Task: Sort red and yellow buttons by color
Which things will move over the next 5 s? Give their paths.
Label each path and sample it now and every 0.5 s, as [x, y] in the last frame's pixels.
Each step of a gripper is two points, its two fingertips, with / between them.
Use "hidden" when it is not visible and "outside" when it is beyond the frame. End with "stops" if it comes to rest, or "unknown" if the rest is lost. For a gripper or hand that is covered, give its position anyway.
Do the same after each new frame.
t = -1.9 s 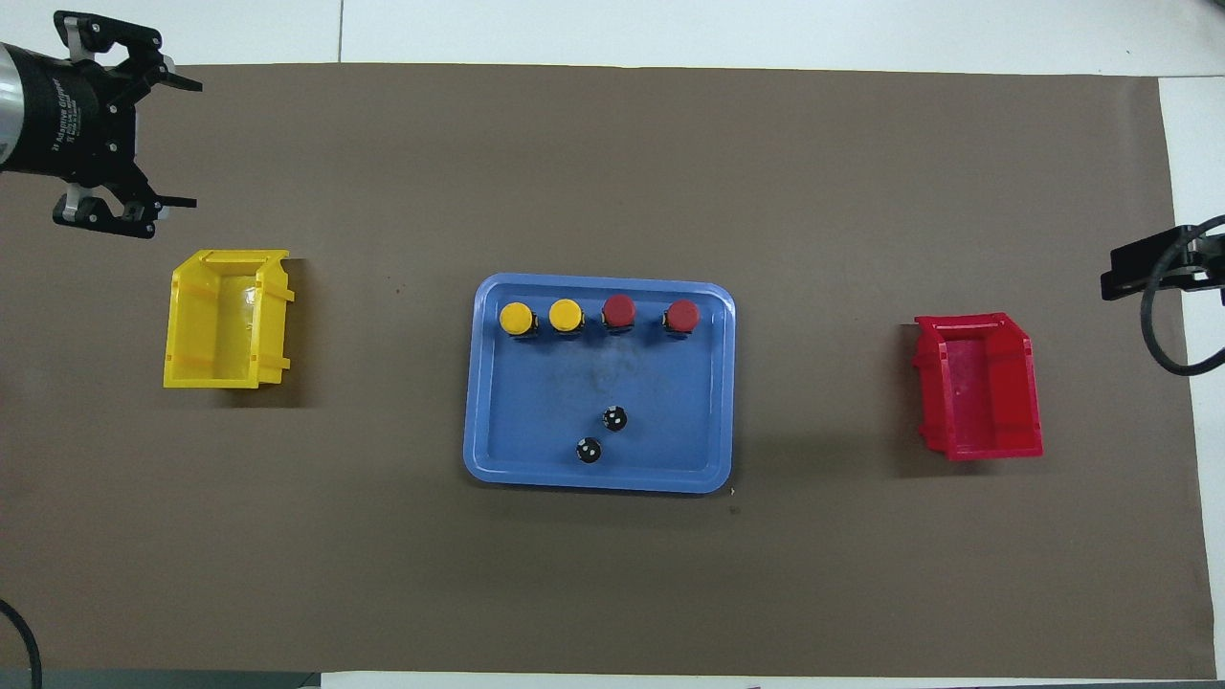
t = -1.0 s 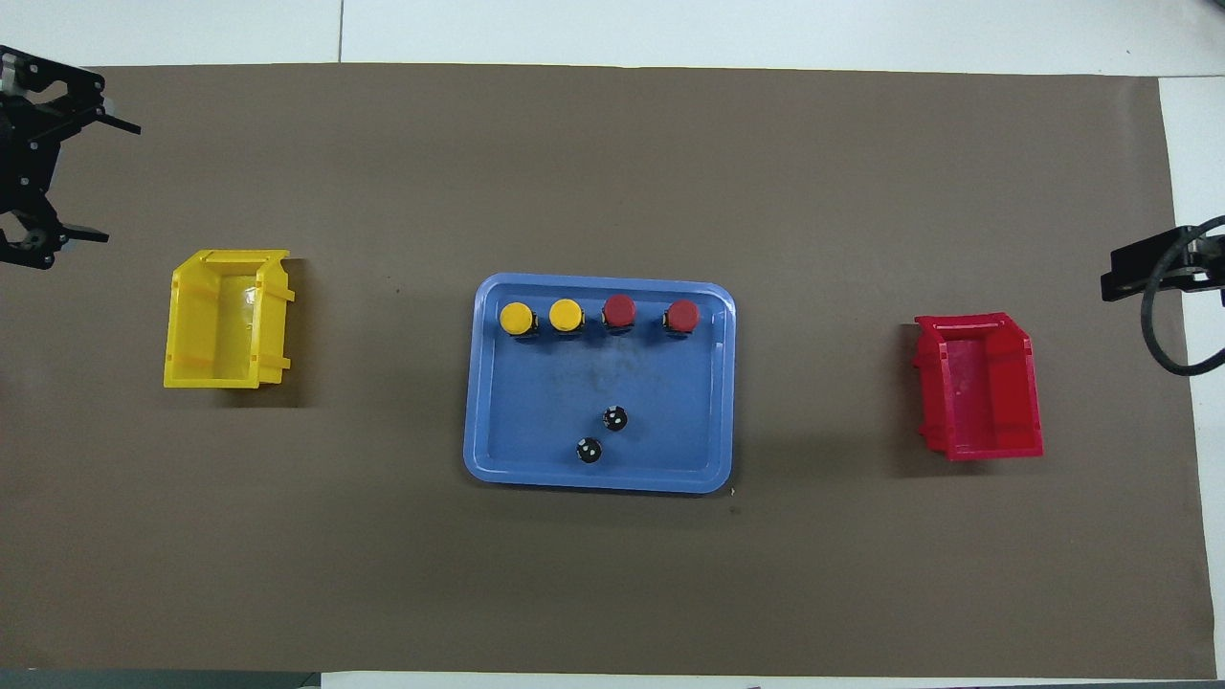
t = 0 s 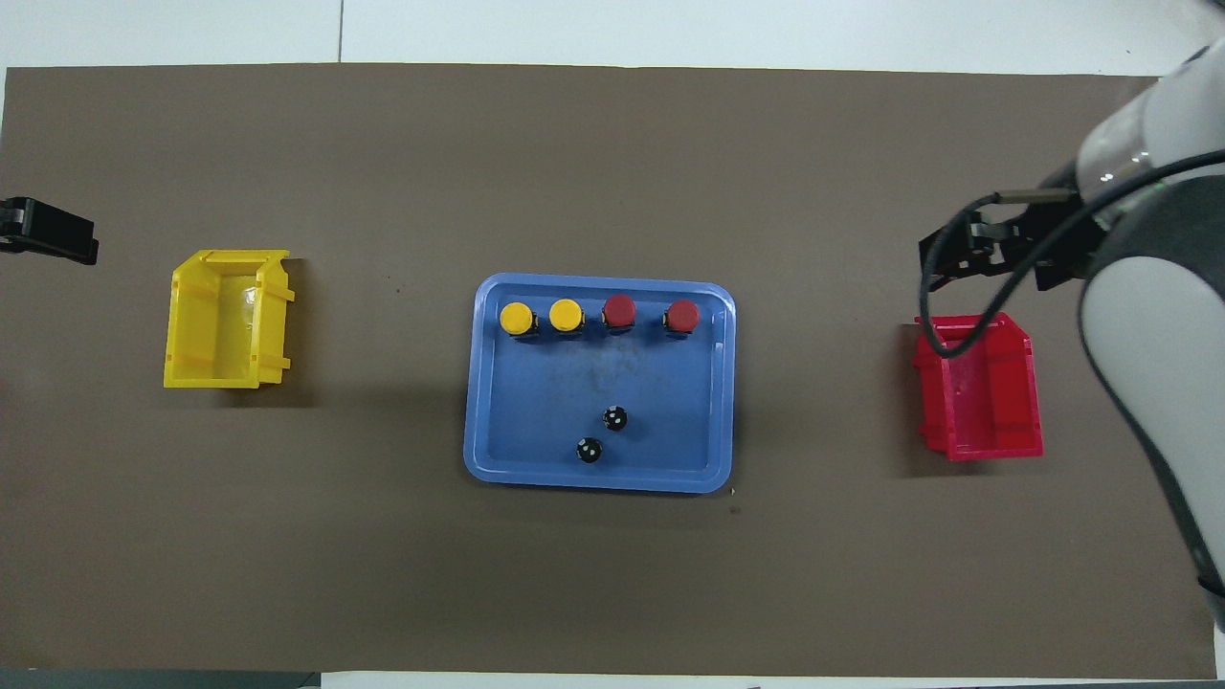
yellow button: [517, 320] [517, 320] [517, 320] [517, 320] [517, 320] [517, 320] hidden [517, 320] [517, 320] [391, 301] [236, 278]
red button: [680, 318] [680, 318] [680, 318] [680, 318] [680, 318] [680, 318] [680, 318] hidden [938, 306] [957, 343] [981, 389]
robot's left gripper: [81, 248]/outside [96, 270]/outside [104, 278]/outside [219, 285]/[122, 277] [416, 282]/[342, 289] [499, 294]/[436, 304] [538, 320]/[483, 329] [535, 314]/[483, 323] [524, 315]/[495, 320] [460, 284]/[426, 291] [232, 254]/[196, 260]
robot's right gripper: [1039, 277]/[934, 278] [790, 272]/[701, 262] [734, 312]/[659, 308] [727, 314]/[655, 310] [718, 310]/[660, 309] [712, 311]/[659, 310] [702, 313]/[662, 312] [703, 311]/[672, 310] [900, 289]/[862, 290] [1057, 367]/[1024, 371] [1023, 387]/[990, 390]

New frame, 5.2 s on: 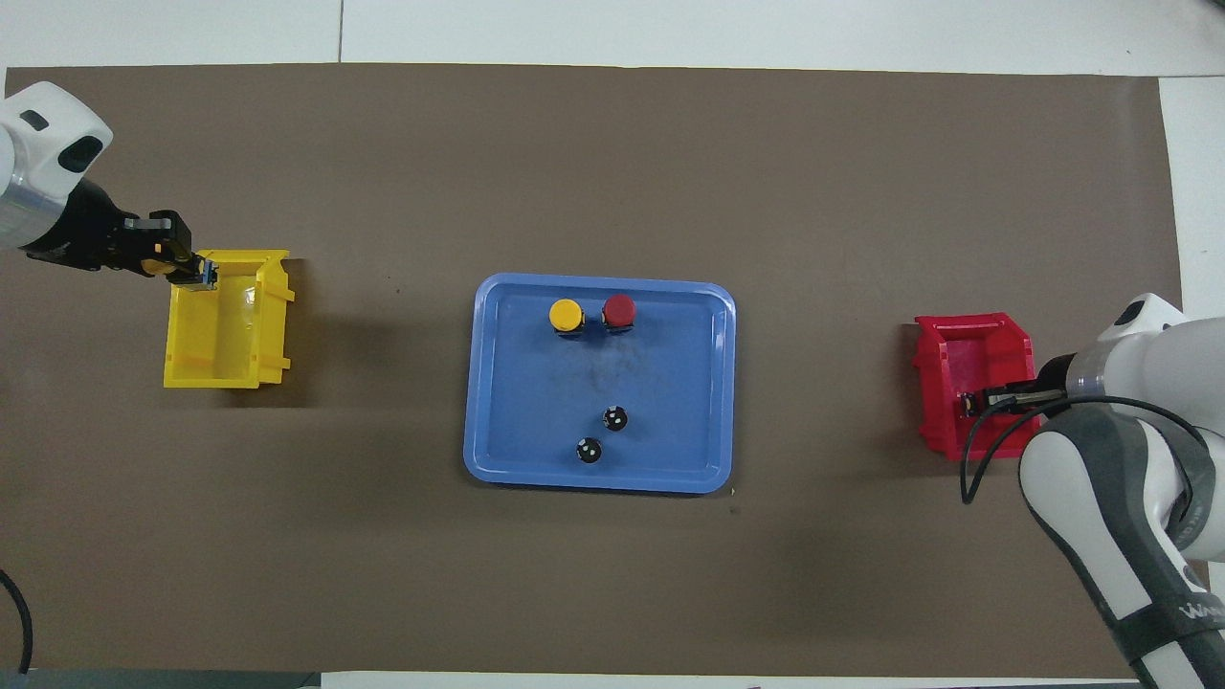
yellow button: [178, 270] [194, 306] [213, 337] [217, 343] [218, 344] [218, 344] [218, 344] [218, 344] [218, 344] hidden hidden
red button: [618, 312] [618, 312] [618, 312] [618, 312] [618, 312] hidden hidden hidden hidden [975, 300] [989, 340]
robot's left gripper: [185, 259]/[149, 263] [192, 296]/[159, 300] [221, 332]/[190, 335] [223, 338]/[193, 341] [229, 337]/[193, 340] [227, 320]/[174, 324] [153, 272]/[74, 278] [102, 272]/outside [221, 232]/[125, 237] [508, 260]/[429, 273] [599, 309]/[528, 318]
robot's right gripper: [1011, 397]/[980, 401] [1005, 403]/[974, 406] [1023, 384]/[979, 390] [924, 291]/[858, 302] [684, 284]/[618, 288] [651, 290]/[591, 291] [647, 311]/[594, 311] [638, 311]/[602, 312] [735, 267]/[701, 268] [1017, 286]/[983, 292] [1007, 333]/[976, 339]

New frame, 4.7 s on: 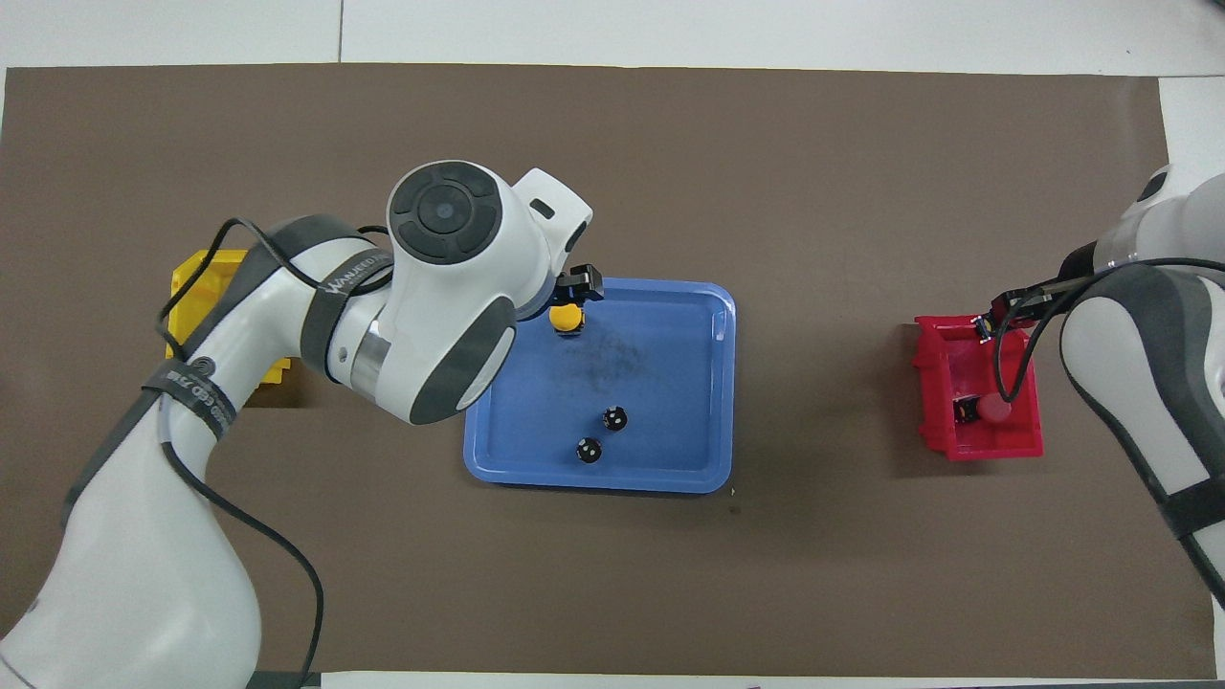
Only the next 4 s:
yellow button: [567, 316] [567, 316] [567, 316] [489, 285] [287, 242] [175, 240] [202, 272] [215, 287] [222, 291]
red button: [997, 323] [983, 351] [976, 363] stops
robot's left gripper: [568, 291]/[493, 301] [596, 307]/[525, 316] [587, 308]/[535, 315] [544, 280]/[512, 287] [239, 207]/[199, 213] [183, 229]/[147, 231] [204, 262]/[170, 264] [226, 281]/[195, 282] [235, 279]/[189, 281]
robot's right gripper: [1030, 308]/[998, 314] [1008, 346]/[977, 352] [991, 357]/[961, 363] [1000, 357]/[953, 366] [1083, 316]/[1003, 331] outside/[1123, 290] outside/[1127, 288] outside/[1148, 295] outside/[1140, 302]

